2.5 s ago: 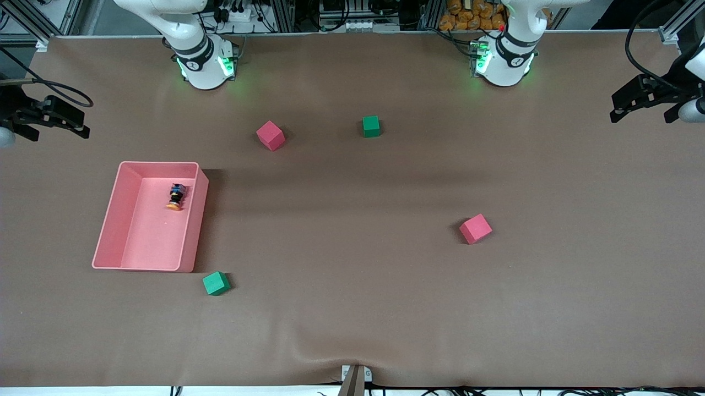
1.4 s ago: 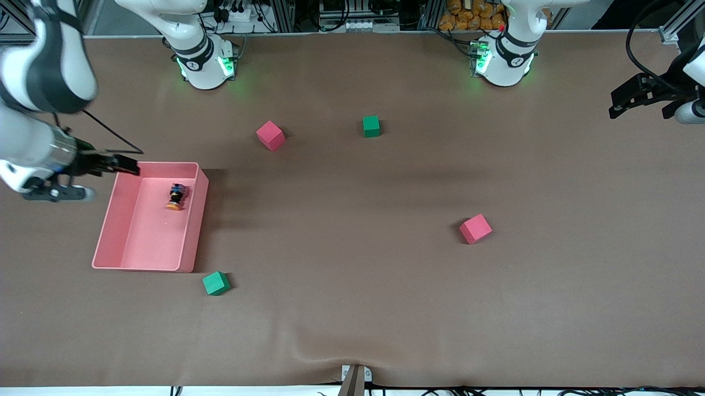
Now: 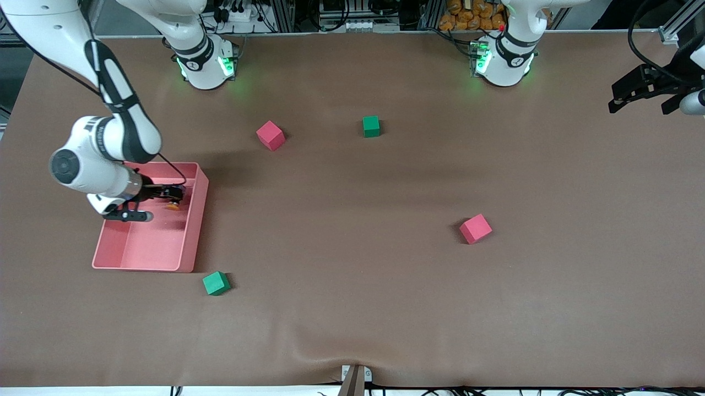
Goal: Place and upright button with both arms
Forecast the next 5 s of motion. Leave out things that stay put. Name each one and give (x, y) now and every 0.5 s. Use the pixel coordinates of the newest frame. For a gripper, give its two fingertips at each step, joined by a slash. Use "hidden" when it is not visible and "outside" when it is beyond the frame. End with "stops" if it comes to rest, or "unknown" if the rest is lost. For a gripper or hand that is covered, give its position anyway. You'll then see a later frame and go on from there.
black push button with orange cap: (176, 197) (176, 197) (172, 196) (181, 196) (217, 196) (287, 201) (353, 205) (376, 206) stops
robot's left gripper: (612, 110)/(661, 110) (607, 109)/(655, 110) (606, 108)/(655, 110) (605, 108)/(654, 110) (606, 107)/(655, 109) (597, 114)/(645, 117) (591, 120)/(638, 123) (564, 135)/(607, 139) (520, 152)/(559, 159) (447, 178)/(480, 188) (396, 197)/(425, 206)
robot's right gripper: (152, 196)/(179, 197) (169, 193)/(194, 194) (170, 195)/(180, 193) (157, 193)/(167, 190) (184, 187)/(197, 184) (282, 195)/(295, 194) (358, 208)/(369, 208) (365, 205)/(382, 204) (336, 228)/(367, 228) (236, 236)/(274, 234) (113, 188)/(155, 185)

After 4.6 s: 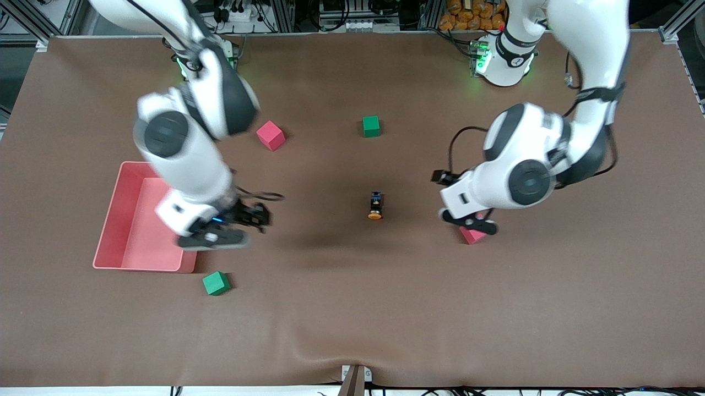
black push button with orange cap: (376, 206) (376, 206) hidden hidden hidden hidden (354, 218) (354, 225) (349, 210) (346, 203) (343, 203)
robot's left gripper: (439, 181)/(472, 191) (389, 199)/(418, 208) (368, 202)/(395, 210) (367, 200)/(389, 206) (372, 204)/(382, 205) (358, 208)/(368, 206) (339, 216)/(350, 214) (345, 229)/(355, 224) (339, 218)/(348, 214) (335, 199)/(345, 195) (337, 208)/(347, 205)
robot's right gripper: (222, 233)/(261, 230) (93, 181)/(136, 179) (28, 147)/(74, 146) (10, 131)/(59, 129) (28, 121)/(78, 121) (42, 126)/(90, 128) (50, 122)/(96, 122) (50, 130)/(96, 131) (55, 133)/(100, 134) (56, 134)/(101, 134) (60, 131)/(104, 132)

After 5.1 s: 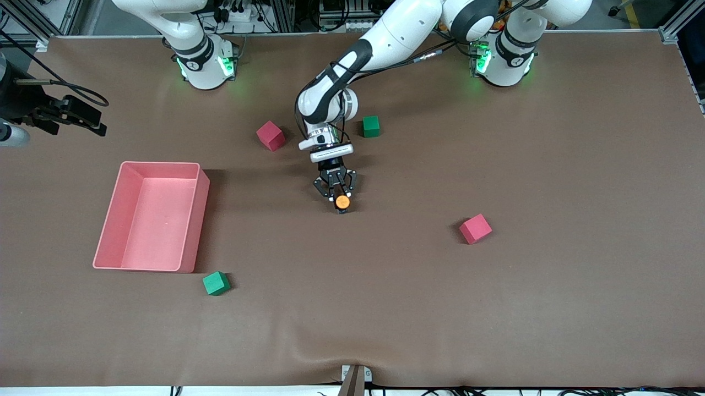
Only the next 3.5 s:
robot's left gripper: (338, 209)/(347, 206) (334, 206)/(347, 202) (315, 177)/(339, 166) (297, 137)/(322, 122) (350, 159)/(379, 137) (485, 207)/(516, 183) (596, 210)/(638, 196) (620, 164)/(669, 158)

